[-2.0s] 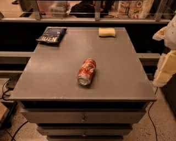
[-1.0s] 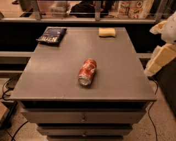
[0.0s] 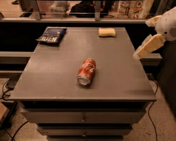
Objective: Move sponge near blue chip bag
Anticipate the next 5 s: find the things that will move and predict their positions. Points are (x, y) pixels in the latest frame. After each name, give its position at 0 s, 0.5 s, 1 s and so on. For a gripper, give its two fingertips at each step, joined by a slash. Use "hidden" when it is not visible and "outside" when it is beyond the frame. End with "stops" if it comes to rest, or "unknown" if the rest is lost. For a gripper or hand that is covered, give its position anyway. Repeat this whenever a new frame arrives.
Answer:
robot gripper: (135, 57)/(146, 23) (129, 52)/(144, 21) (121, 44)/(139, 19) (116, 39)/(135, 19) (111, 34)/(131, 20) (109, 33)/(128, 20) (106, 32)/(125, 22) (105, 34)/(123, 25) (104, 35)/(121, 28) (104, 36)/(121, 28) (104, 36)/(118, 29)

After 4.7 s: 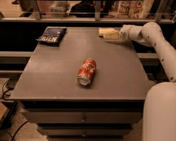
yellow sponge: (107, 32) (107, 32) (107, 32) (106, 32) (106, 32) (106, 32) (102, 24) (97, 13) (94, 10) (94, 11) (89, 13)
robot gripper: (104, 36)/(120, 28) (104, 36)/(117, 29) (105, 36)/(113, 29) (105, 36)/(111, 29) (105, 36)/(111, 29) (105, 36)/(111, 29) (101, 29)/(107, 22) (96, 19)/(102, 10) (94, 16)/(99, 7) (93, 17)/(99, 7) (89, 19)/(94, 9)

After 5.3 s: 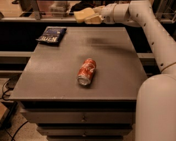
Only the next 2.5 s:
yellow sponge: (84, 15) (76, 21) (67, 28) (62, 34) (61, 36) (61, 36)
robot gripper: (85, 21)/(90, 11) (77, 26)/(81, 16) (68, 32)/(73, 23) (62, 38)/(67, 30) (60, 43)/(66, 30) (59, 46)/(66, 29)

